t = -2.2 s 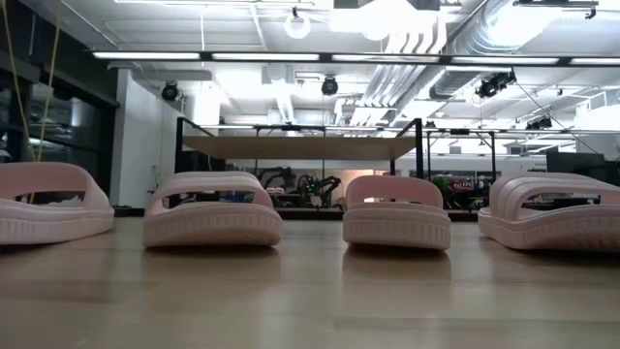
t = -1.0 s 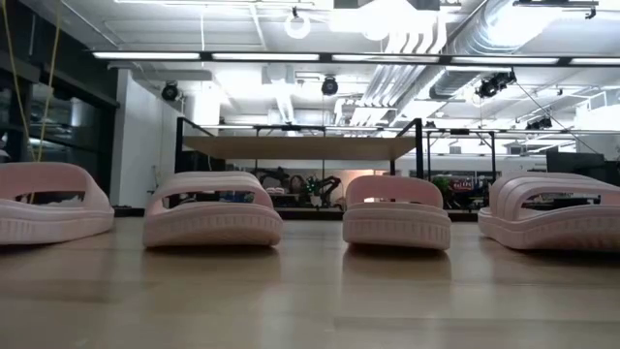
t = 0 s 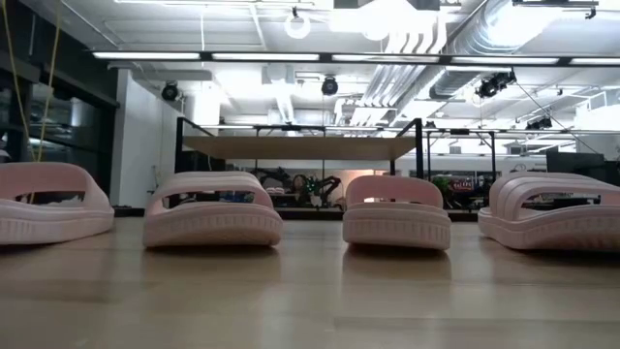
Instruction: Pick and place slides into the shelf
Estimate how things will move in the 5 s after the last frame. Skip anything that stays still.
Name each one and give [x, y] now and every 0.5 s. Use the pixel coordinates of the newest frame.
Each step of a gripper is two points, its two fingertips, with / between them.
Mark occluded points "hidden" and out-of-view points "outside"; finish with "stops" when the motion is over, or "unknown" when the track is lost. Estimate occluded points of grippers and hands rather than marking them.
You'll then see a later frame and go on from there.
robot's left gripper: outside outside outside outside [182, 1]/outside [196, 17]/[196, 16] stops
robot's right gripper: outside outside outside [435, 0]/[430, 0] [441, 29]/[435, 26] [440, 71]/[434, 65] [435, 98]/[423, 87] [399, 100]/[386, 92] [389, 119]/[382, 109] [406, 162]/[400, 146] [407, 202]/[401, 179]

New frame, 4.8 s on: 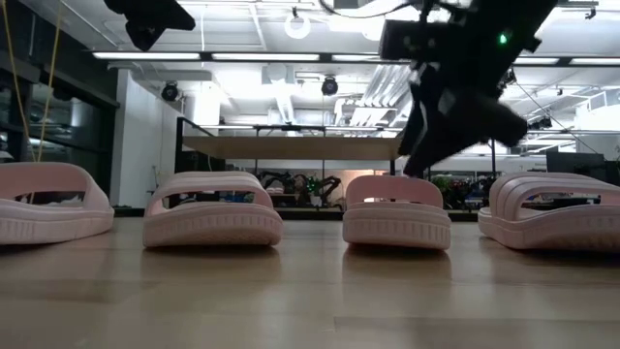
pink slide sandal: [396, 211] [396, 211] [400, 210] [404, 209] [397, 164] [388, 109] [379, 59] [373, 24] [371, 5] [380, 12] [374, 46]
robot's right gripper: [406, 176]/[400, 157] [398, 206]/[395, 182] [389, 199]/[389, 178] [390, 195]/[390, 190] [386, 173]/[386, 172] [374, 106]/[374, 106] [365, 54]/[365, 54] [366, 29]/[366, 29] outside [374, 14]/[374, 14] [364, 48]/[364, 48]

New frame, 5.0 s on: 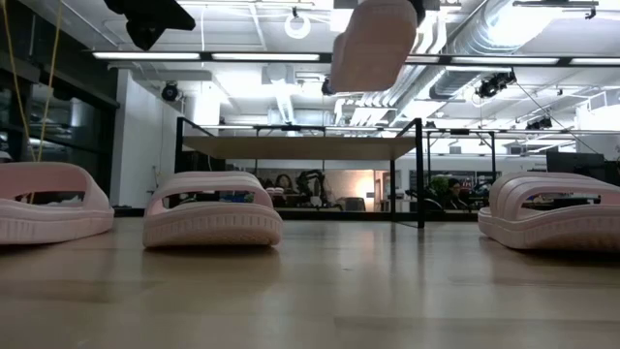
pink slide sandal: [374, 46] [373, 62] [368, 78] [368, 89] [367, 111] [377, 115] [381, 116] [385, 119] [391, 122] [398, 125] [399, 126]
wooden shelf with black frame: [299, 167] [299, 167] [299, 167] [299, 167] [299, 167] [299, 167] [301, 167] [310, 168] [313, 168] stops
robot's right gripper: [364, 48]/[364, 48] [365, 62]/[365, 62] [362, 77]/[362, 77] [365, 89]/[365, 89] [363, 108]/[363, 108] [369, 113]/[369, 113] [374, 115]/[374, 115] [380, 118]/[380, 118] [388, 122]/[388, 122] [393, 126]/[393, 121] [393, 126]/[392, 120]

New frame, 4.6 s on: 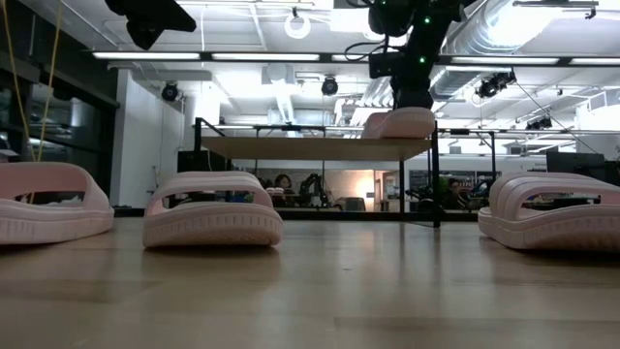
robot's left gripper: [198, 19]/[197, 19] [198, 19]/[197, 19] [198, 19]/[197, 19] [198, 19]/[197, 19] [198, 18]/[198, 18] [198, 18]/[198, 18] [196, 18]/[196, 17] [184, 2]/[183, 1] outside outside outside
robot's right gripper: [394, 126]/[393, 121] [392, 126]/[391, 119] [391, 119]/[389, 111] [396, 107]/[395, 100] [403, 96]/[403, 90] [403, 87]/[402, 84] [384, 51]/[383, 53] [378, 31]/[378, 36] [378, 49]/[375, 54] [372, 45]/[369, 50] [367, 40]/[365, 45]

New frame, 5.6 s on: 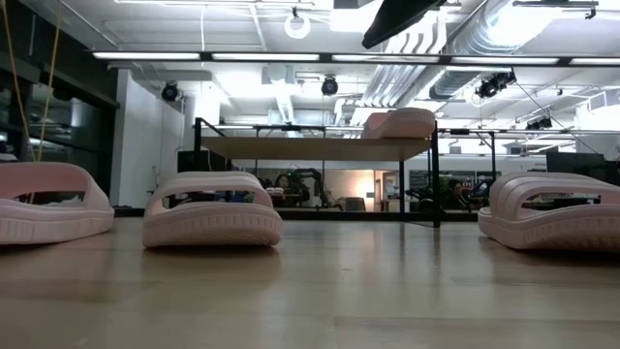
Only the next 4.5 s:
robot's left gripper: outside outside outside outside outside [68, 27]/[67, 27] [36, 53]/[35, 53] [19, 107]/[18, 108] outside outside
robot's right gripper: [367, 40]/[365, 45] [367, 39]/[365, 45] [366, 39]/[364, 44] [366, 39]/[364, 45] [365, 38]/[363, 44] [364, 36]/[363, 43] [361, 27]/[360, 35] [359, 25]/[358, 33] [357, 22]/[356, 31] [355, 20]/[354, 29]

